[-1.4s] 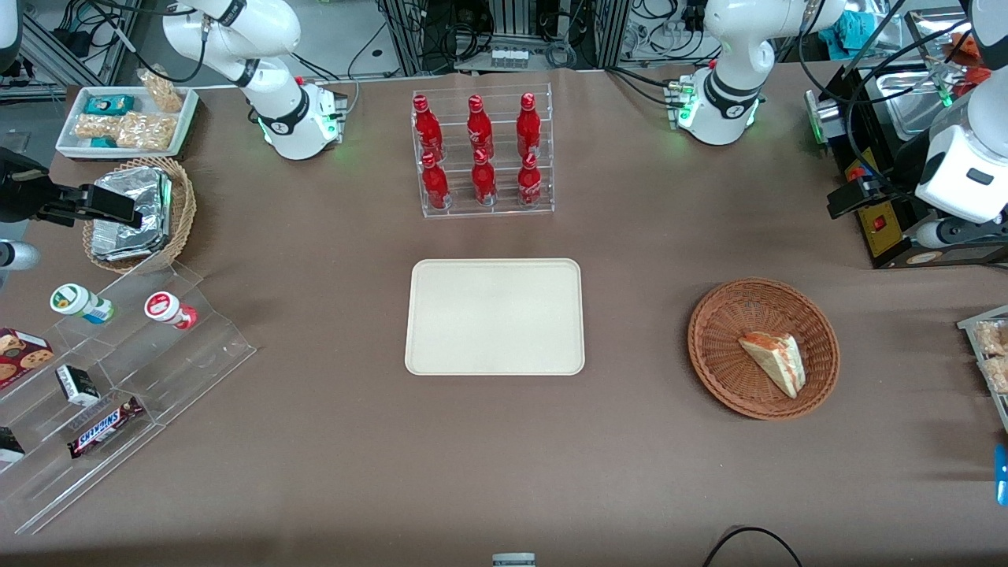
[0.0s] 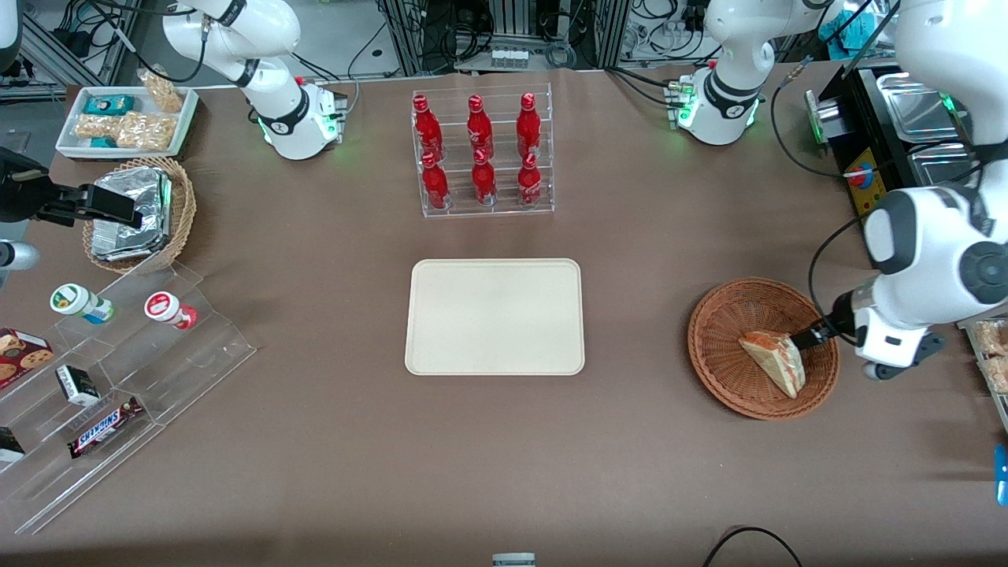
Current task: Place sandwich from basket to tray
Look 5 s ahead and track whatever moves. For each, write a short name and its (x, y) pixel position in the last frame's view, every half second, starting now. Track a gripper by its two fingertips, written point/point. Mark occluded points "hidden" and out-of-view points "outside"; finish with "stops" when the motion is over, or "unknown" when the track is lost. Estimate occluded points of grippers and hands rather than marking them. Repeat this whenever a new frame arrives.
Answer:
triangular sandwich: (775, 361) (775, 361) (775, 361) (775, 361) (774, 362) (738, 358) (626, 334) (534, 306) (504, 305) stops
gripper: (795, 340)/(832, 317) (781, 345)/(813, 319) (784, 355)/(815, 327) (758, 361)/(788, 334) (763, 355)/(777, 342) (755, 353)/(760, 349) (611, 302)/(619, 301) (526, 278)/(533, 277) (497, 283)/(513, 283) (504, 297)/(547, 291) (640, 276)/(694, 267)

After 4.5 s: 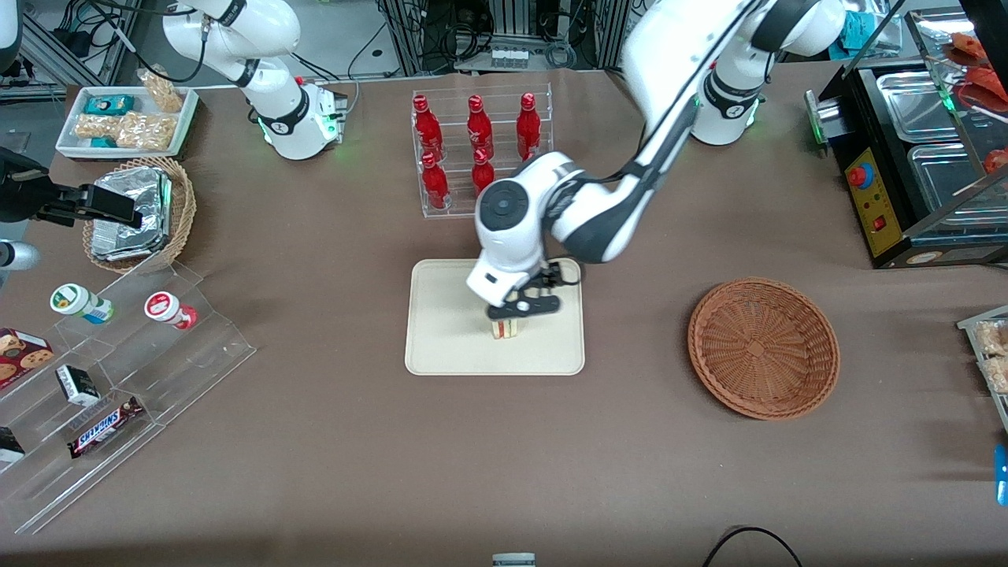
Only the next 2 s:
gripper: (504, 297)/(547, 291) (640, 276)/(694, 267) (790, 217)/(852, 204) (810, 203)/(874, 187) (822, 204)/(887, 188)

